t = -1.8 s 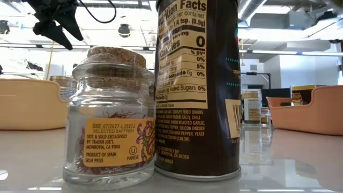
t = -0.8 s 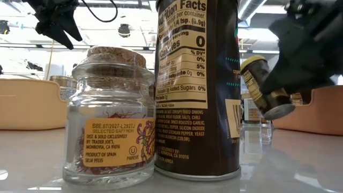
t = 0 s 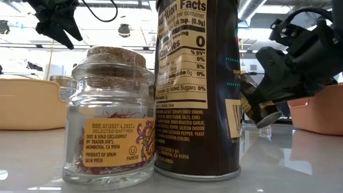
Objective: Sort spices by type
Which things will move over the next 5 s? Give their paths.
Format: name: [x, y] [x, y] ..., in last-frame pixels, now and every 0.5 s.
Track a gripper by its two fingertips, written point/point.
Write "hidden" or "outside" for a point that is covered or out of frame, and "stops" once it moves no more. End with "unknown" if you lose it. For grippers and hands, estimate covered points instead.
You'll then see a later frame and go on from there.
brown spice can with yellow lid: [256, 100] [266, 119] stops
robot's right gripper: [248, 100]/[260, 101] [248, 100]/[260, 101] [244, 82]/[256, 81] [235, 40]/[239, 38] [245, 26]/[247, 28] [271, 24]/[276, 25] [273, 30]/[290, 33] [239, 56]/[257, 61] [249, 80]/[265, 81] [245, 106]/[260, 106] [239, 119]/[254, 120]

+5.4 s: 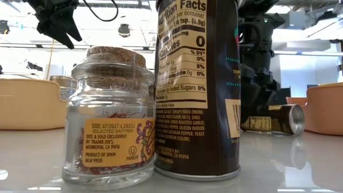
brown spice can with yellow lid: [269, 118] [263, 103] hidden hidden hidden hidden hidden hidden hidden hidden hidden
robot's left gripper: [75, 48]/[81, 42] [75, 48]/[81, 42] [75, 48]/[82, 42] [88, 40]/[96, 30] [114, 37]/[121, 25] outside outside outside outside outside outside
robot's right gripper: [242, 123]/[253, 123] [239, 106]/[250, 108] [243, 61]/[256, 66] [229, 39]/[241, 47] [200, 6]/[210, 18] outside outside outside outside stops

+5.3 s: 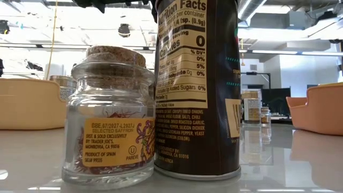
robot's left gripper: outside outside outside [177, 1]/outside [156, 17]/[152, 7] [151, 24]/[146, 14] [150, 25]/[144, 17] stops
robot's right gripper: outside outside outside outside outside outside outside outside outside/[169, 2] outside outside

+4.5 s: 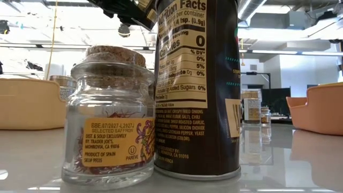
brown spice can with yellow lid: [158, 2] [158, 2] [158, 3] [181, 8] [218, 16] [256, 24] [297, 45] [311, 67] [305, 81] [300, 95] [301, 102]
robot's left gripper: [151, 24]/[144, 17] [151, 24]/[144, 16] [150, 25]/[144, 16] [151, 25]/[144, 14] [125, 7]/outside [95, 6]/outside [94, 21]/[88, 4] [95, 23]/[89, 6] stops
robot's right gripper: outside outside outside outside/[169, 3] [188, 13]/[200, 22] [245, 9]/[256, 16] [289, 35]/[303, 38] [300, 66]/[314, 65] [293, 87]/[306, 84] [291, 88]/[304, 84] [292, 95]/[307, 92]

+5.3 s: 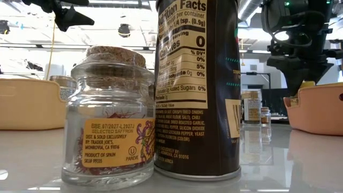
robot's right gripper: [292, 95]/[307, 92] [291, 96]/[310, 91] [292, 86]/[311, 80] [281, 71]/[302, 68] [268, 65]/[296, 71] [287, 82]/[323, 83] [286, 97]/[317, 97] [297, 100]/[310, 100] [304, 100]/[309, 100] [305, 100]/[308, 100] [304, 100]/[305, 100]

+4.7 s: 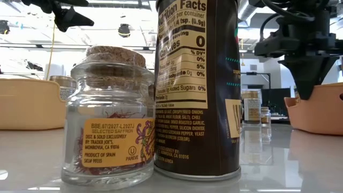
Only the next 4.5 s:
brown spice can with yellow lid: [307, 105] [303, 105] [291, 105] [284, 104] stops
pink plastic bin: [328, 109] [326, 109] [319, 109] [314, 109] stops
brown spice can with yellow lid: [330, 106] [326, 106] [314, 105] [305, 105] [304, 105] stops
robot's right gripper: [304, 100]/[306, 100] [303, 100]/[305, 100] [301, 100]/[302, 100] [313, 100]/[313, 100] [316, 100]/[316, 99] [316, 100]/[316, 99] [316, 100]/[316, 99] [313, 95]/[315, 95] [313, 72]/[320, 72] [267, 64]/[284, 70]

